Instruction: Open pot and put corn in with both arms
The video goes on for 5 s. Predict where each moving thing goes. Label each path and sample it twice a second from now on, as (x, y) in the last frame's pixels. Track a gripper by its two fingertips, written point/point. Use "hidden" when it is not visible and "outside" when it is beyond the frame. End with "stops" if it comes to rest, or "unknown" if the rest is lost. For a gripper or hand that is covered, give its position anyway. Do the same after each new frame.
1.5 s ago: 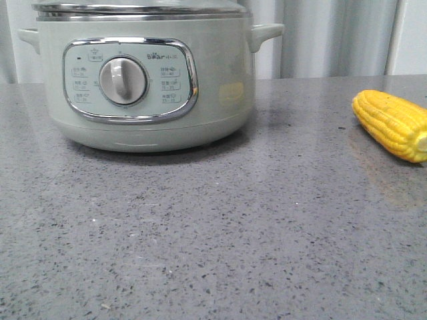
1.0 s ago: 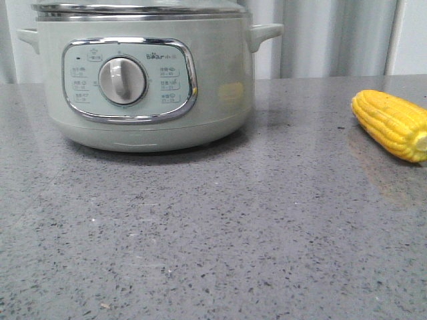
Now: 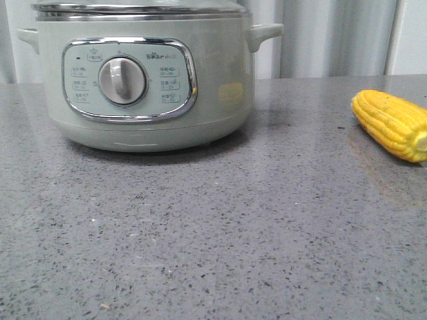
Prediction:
glass pot lid with metal rim: (140, 5) (140, 5) (140, 5) (140, 5) (140, 5) (140, 5) (142, 5) (148, 2) hidden hidden hidden

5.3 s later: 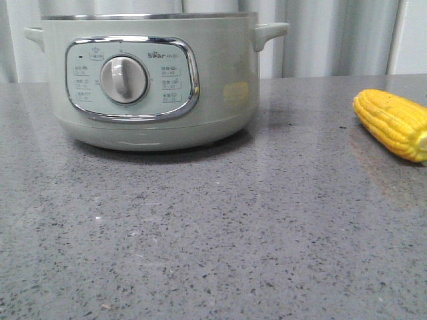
yellow corn cob: (394, 125) (394, 125) (393, 124) (379, 104) (360, 74) hidden hidden hidden hidden hidden hidden
right gripper: outside outside outside (358, 94)/(411, 90) (356, 63)/(394, 61) outside outside outside outside outside outside

